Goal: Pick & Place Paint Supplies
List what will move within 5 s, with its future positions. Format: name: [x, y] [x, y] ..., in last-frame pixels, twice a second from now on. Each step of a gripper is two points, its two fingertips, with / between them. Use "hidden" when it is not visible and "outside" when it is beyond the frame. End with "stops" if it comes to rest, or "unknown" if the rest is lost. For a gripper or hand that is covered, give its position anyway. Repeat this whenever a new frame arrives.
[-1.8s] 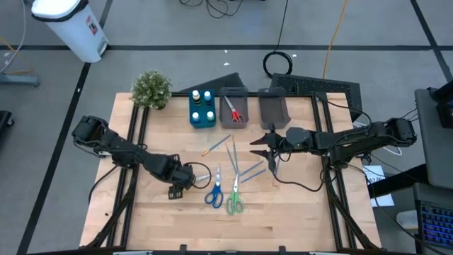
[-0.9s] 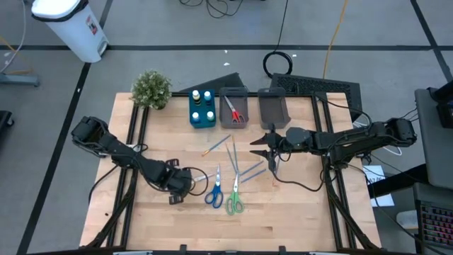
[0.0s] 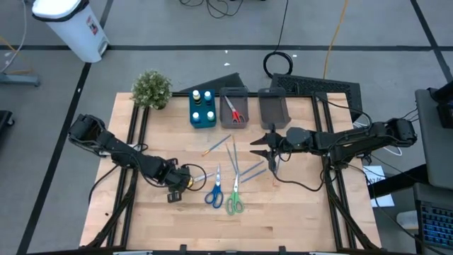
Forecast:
yellow-handled scissors: [190, 181] [184, 187] [180, 191] [179, 191] [175, 185] [185, 177] [195, 169] [202, 158] [207, 145] [212, 132] [217, 128]
robot's left gripper: [175, 184]/[175, 187] [175, 184]/[175, 185] [175, 183]/[175, 185] [165, 188]/[164, 198] [165, 188]/[165, 189] [168, 191]/[168, 192] [187, 184]/[187, 185] [210, 159]/[210, 160] [217, 141]/[217, 142] stops
robot's right gripper: [250, 150]/[250, 144] [250, 151]/[250, 144] [250, 150]/[250, 144] [250, 150]/[250, 144] [250, 150]/[250, 144] [250, 150]/[250, 144] [250, 150]/[250, 144] [238, 153]/[238, 144] [217, 144]/[220, 132] [217, 130]/[220, 123] [217, 129]/[218, 126]

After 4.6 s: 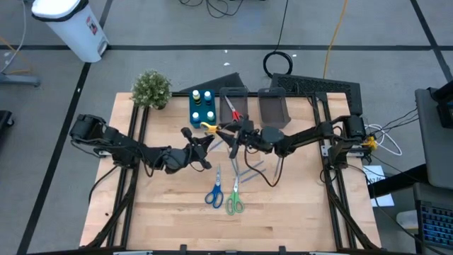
yellow-handled scissors: [213, 130] [218, 128] [223, 126] [227, 125] [235, 115] [243, 96] [237, 89] [232, 99] [235, 109] [237, 115] [238, 116]
robot's left gripper: [214, 136]/[214, 137] [216, 138]/[216, 139] [219, 143]/[222, 152] [221, 154]/[222, 168] [197, 142]/[198, 156] [191, 137]/[191, 152] stops
robot's right gripper: [217, 131]/[219, 125] [217, 128]/[218, 127] [219, 126]/[220, 125] [229, 122]/[229, 121] [238, 112]/[238, 111] [250, 90]/[250, 89] [243, 80]/[243, 79] [234, 92]/[234, 92] [236, 104]/[236, 103] [234, 114]/[234, 114] [236, 115]/[236, 114]

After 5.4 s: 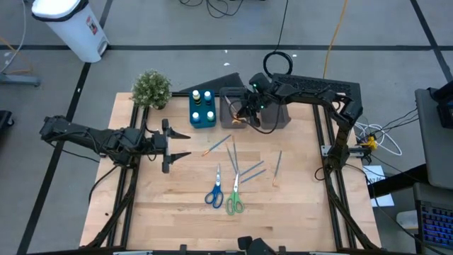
yellow-handled scissors: [238, 116] [238, 117] [237, 116] [234, 114] [231, 114] [230, 111] [231, 110] [234, 110] stops
robot's right gripper: [236, 116]/[236, 115] [236, 116]/[236, 115] [236, 116]/[236, 114] [236, 112]/[236, 107] [228, 109]/[231, 101] [226, 114]/[229, 107] [227, 110]/[229, 106] [228, 107]/[230, 105] [229, 108]/[232, 106] [230, 108]/[233, 105] [229, 107]/[235, 102]

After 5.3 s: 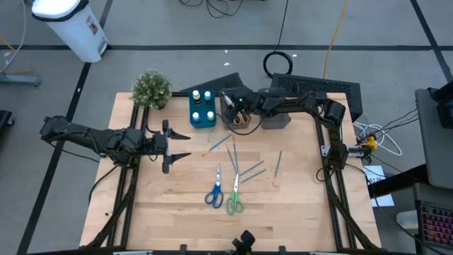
robot's right gripper: [226, 106]/[232, 101] [230, 98]/[230, 98] [228, 100]/[228, 100] [231, 106]/[231, 106] [232, 113]/[232, 113] [245, 128]/[245, 128] [242, 124]/[242, 124] [244, 121]/[244, 121] [237, 130]/[237, 130] [233, 164]/[233, 164] [235, 168]/[234, 163]

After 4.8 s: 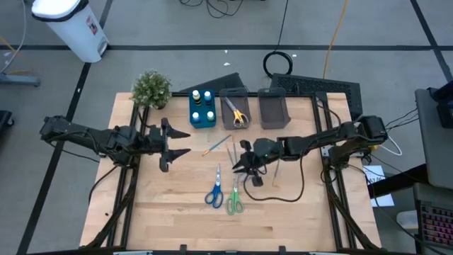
blue-handled scissors: [215, 191] [215, 191] [215, 191] [215, 191] hidden hidden [194, 193] [193, 191] [192, 189] stops
robot's left gripper: [191, 136]/[191, 150] [211, 155]/[212, 167] [221, 189]/[218, 203] [219, 201]/[216, 214] [204, 197]/[202, 210] [211, 185]/[206, 198] [201, 184]/[197, 197] [202, 187]/[198, 199] [205, 173]/[204, 185] [201, 177]/[200, 189] [203, 178]/[201, 189]
robot's right gripper: [233, 172]/[233, 169] [242, 161]/[240, 154] [251, 162]/[249, 156] [252, 162]/[250, 156] [252, 166]/[249, 160] stops

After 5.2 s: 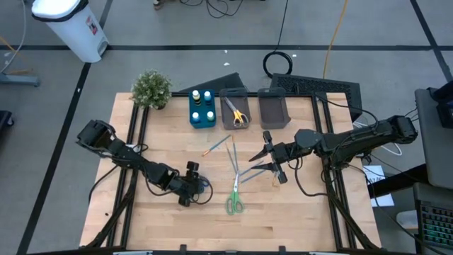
blue-handled scissors: [193, 186] [193, 186] [193, 186] [192, 186] [194, 186] [203, 188] [205, 189] [203, 182] [202, 175] [201, 170] [201, 168]
robot's left gripper: [202, 181]/[200, 189] [201, 183]/[201, 187] [199, 179]/[199, 186] [198, 180]/[199, 184] [203, 181]/[203, 185] [215, 187]/[215, 192] [216, 192]/[215, 196] [216, 184]/[215, 188] [214, 174]/[213, 177] [212, 167]/[213, 170] [213, 166]/[213, 169]
robot's right gripper: [252, 167]/[250, 161] [252, 167]/[250, 161] [252, 167]/[250, 161] [252, 167]/[250, 161] [252, 167]/[250, 161] [252, 167]/[250, 161] [242, 174]/[240, 168] [222, 176]/[220, 164] [219, 178]/[216, 167] [216, 173]/[216, 161] [213, 173]/[213, 162]

